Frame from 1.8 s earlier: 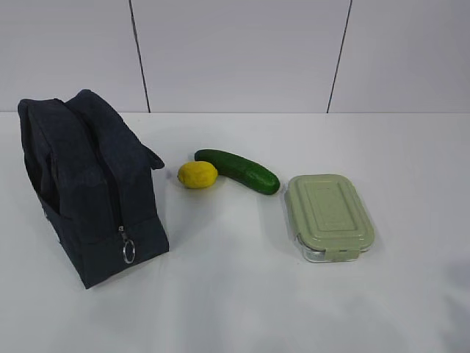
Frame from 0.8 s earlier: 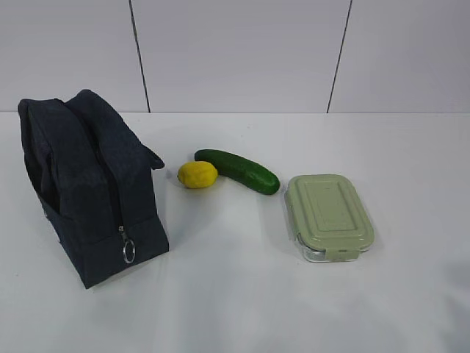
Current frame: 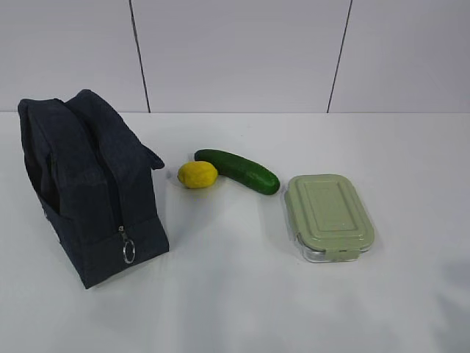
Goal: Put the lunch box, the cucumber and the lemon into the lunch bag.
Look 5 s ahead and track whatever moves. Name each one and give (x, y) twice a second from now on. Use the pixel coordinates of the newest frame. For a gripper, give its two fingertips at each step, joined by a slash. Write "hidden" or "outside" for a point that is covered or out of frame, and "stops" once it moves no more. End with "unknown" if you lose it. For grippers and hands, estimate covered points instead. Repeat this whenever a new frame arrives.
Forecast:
robot's right gripper: outside outside outside (383, 161)/(425, 170) (347, 170)/(373, 183) (357, 172)/(375, 184) (355, 184)/(373, 194) (348, 189)/(365, 200) (338, 194)/(353, 210) (338, 194)/(351, 210) (339, 200)/(350, 213)

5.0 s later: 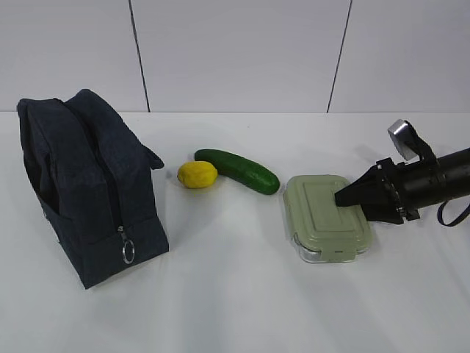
green-lidded glass lunch box: (327, 218) (325, 218) (324, 217) (323, 214) (327, 197) (331, 177) (334, 164) stops
robot's left gripper: outside outside outside outside outside outside outside (7, 133)/(26, 105) (32, 135)/(50, 110) (42, 124)/(60, 101) (47, 125)/(50, 121)
robot's right gripper: (339, 200)/(350, 213) (337, 201)/(346, 212) (337, 198)/(345, 209) (336, 195)/(345, 206) (341, 170)/(350, 181) (350, 139)/(359, 153) stops

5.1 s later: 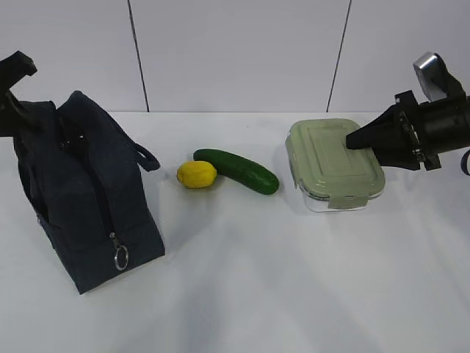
dark blue lunch bag: (89, 191) (69, 213) (92, 219) (110, 216) (131, 222) (141, 223) (147, 222) (153, 221) (149, 215) (139, 213) (132, 212)
green-lidded glass lunch box: (335, 165) (340, 168) (349, 140) (290, 128) (239, 134) (218, 142) (206, 147) (193, 153) (175, 169) (164, 171) (158, 168)
robot's left gripper: (46, 128)/(47, 127) (38, 137)/(39, 136) (71, 140)/(72, 140) (91, 139)/(91, 139) (114, 147)/(114, 146) (131, 145)/(131, 144) (131, 139)/(132, 138) (132, 134)/(133, 134) (132, 130)/(133, 129) (134, 123)/(134, 122) (137, 119)/(138, 118)
robot's right gripper: (348, 142)/(358, 156) (351, 144)/(362, 158) (361, 114)/(373, 130) (299, 95)/(317, 111) (242, 87)/(267, 103) (228, 87)/(254, 103) (208, 113)/(235, 125) (198, 116)/(225, 122) (154, 158)/(183, 158) (144, 151)/(173, 153) (137, 144)/(166, 148)

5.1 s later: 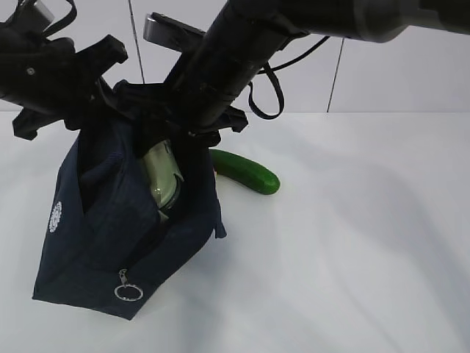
dark blue lunch bag: (131, 212) (128, 213) (125, 214) (114, 217) (109, 219) (109, 219) (113, 218) (119, 216) (124, 214) (126, 212) (125, 210)
robot's left gripper: (138, 118)/(138, 118) (137, 121)/(137, 120) (112, 130)/(112, 130) (77, 146)/(77, 146) (68, 161)/(68, 161) (79, 156)/(79, 156) (84, 143)/(85, 143) (88, 140)/(88, 140) (91, 135)/(91, 135) (91, 131)/(91, 131) (91, 130)/(91, 129)
robot's right gripper: (136, 144)/(167, 148) (137, 143)/(170, 146) (172, 100)/(204, 95) (210, 79)/(240, 72) (225, 92)/(253, 86) (235, 116)/(261, 111) (249, 113)/(271, 109) (254, 149)/(273, 135) (260, 172)/(274, 155) (252, 180)/(266, 161) (248, 180)/(262, 163)

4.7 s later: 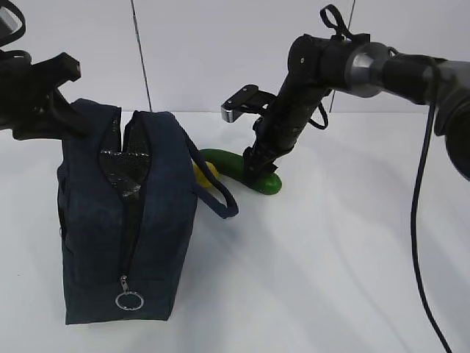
green cucumber: (239, 170) (239, 170) (237, 159) (247, 119) (259, 56) (258, 10) (206, 60) (168, 102) (154, 122) (143, 139) (126, 158)
robot's left gripper: (91, 130)/(91, 130) (91, 129)/(91, 129) (91, 127)/(91, 127) (91, 126)/(91, 126) (90, 123)/(91, 123) (90, 120)/(90, 120) stops
robot's right gripper: (250, 179)/(264, 161) (248, 184)/(261, 166) (248, 174)/(258, 161) (256, 132)/(268, 121) (264, 60)/(286, 60) outside (195, 71)/(230, 75) (144, 101)/(185, 104) (136, 131)/(176, 132) (130, 142)/(170, 144) (103, 157)/(141, 160)

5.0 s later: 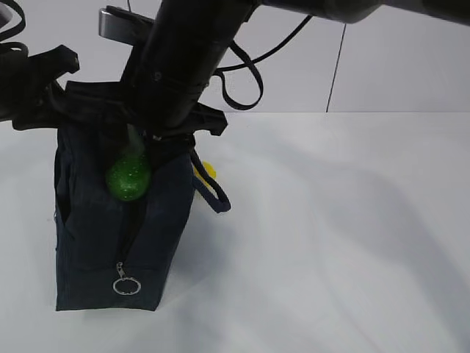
dark blue lunch bag: (120, 203) (119, 202) (118, 201) (117, 199) (115, 201) (111, 203) (105, 206) stops
robot's left gripper: (89, 118)/(90, 118) (88, 118)/(89, 118) (88, 118)/(89, 118) (88, 118)/(89, 118) (88, 118)/(89, 118) (72, 125)/(73, 125) (69, 127)/(69, 127) stops
robot's right gripper: (106, 156)/(144, 160) (101, 169)/(136, 169) (91, 160)/(145, 155) (170, 50)/(212, 41) (234, 64)/(266, 67) (227, 139)/(253, 139) (207, 163)/(228, 154) (199, 159)/(209, 139) (195, 178)/(204, 157) (195, 183)/(204, 163) (193, 177)/(200, 164)

